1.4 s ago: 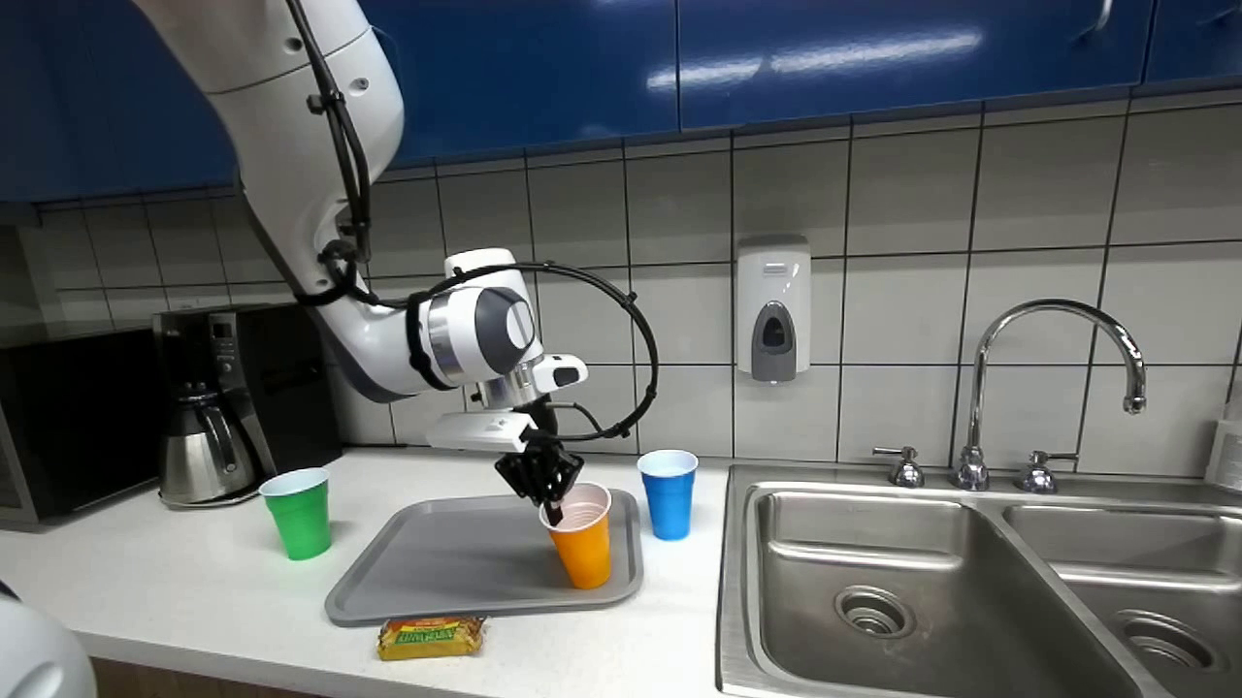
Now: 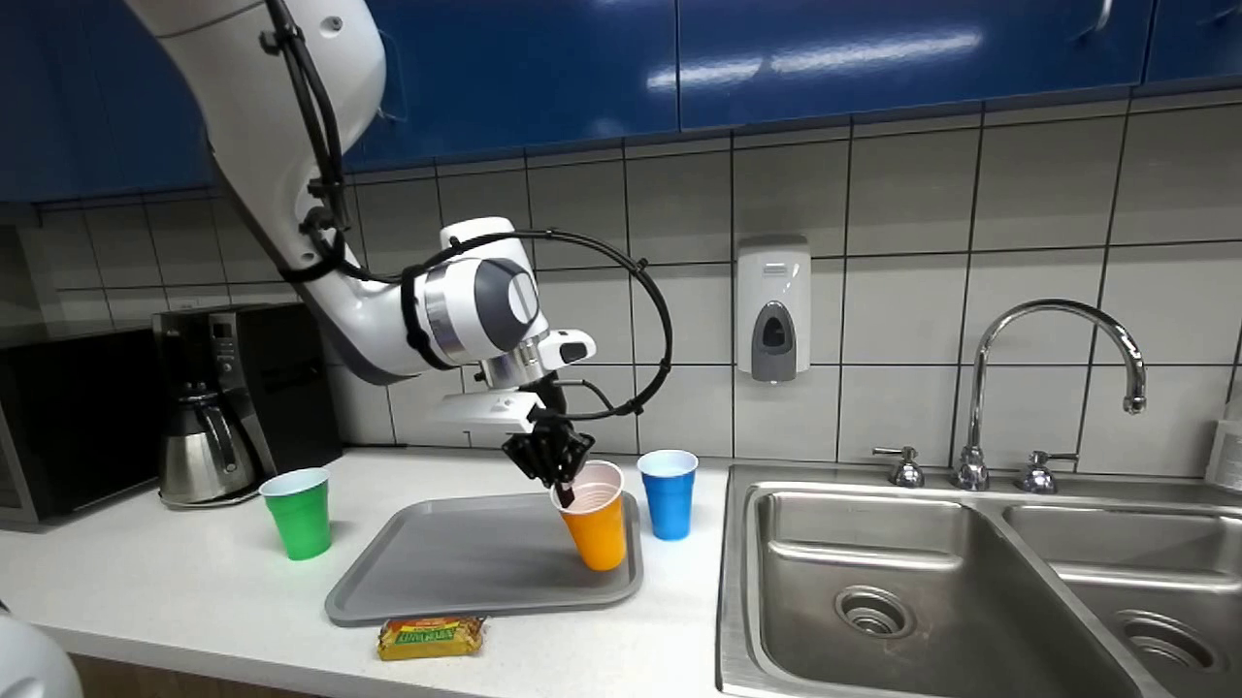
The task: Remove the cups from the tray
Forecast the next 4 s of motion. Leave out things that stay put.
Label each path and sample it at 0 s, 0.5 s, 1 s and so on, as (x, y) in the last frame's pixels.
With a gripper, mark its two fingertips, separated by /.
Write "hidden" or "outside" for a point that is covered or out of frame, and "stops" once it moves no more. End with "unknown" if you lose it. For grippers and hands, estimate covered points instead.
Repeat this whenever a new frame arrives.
orange plastic cup: (594, 514) (618, 525) (639, 534) (653, 548) (654, 557) (653, 574) stops
gripper: (567, 503)/(565, 503) (592, 513)/(589, 513) (612, 522)/(610, 522) (626, 533)/(623, 533) (626, 542)/(623, 542) (625, 560)/(622, 559) (642, 567)/(606, 562) (654, 556)/(593, 548) (653, 539)/(594, 532)

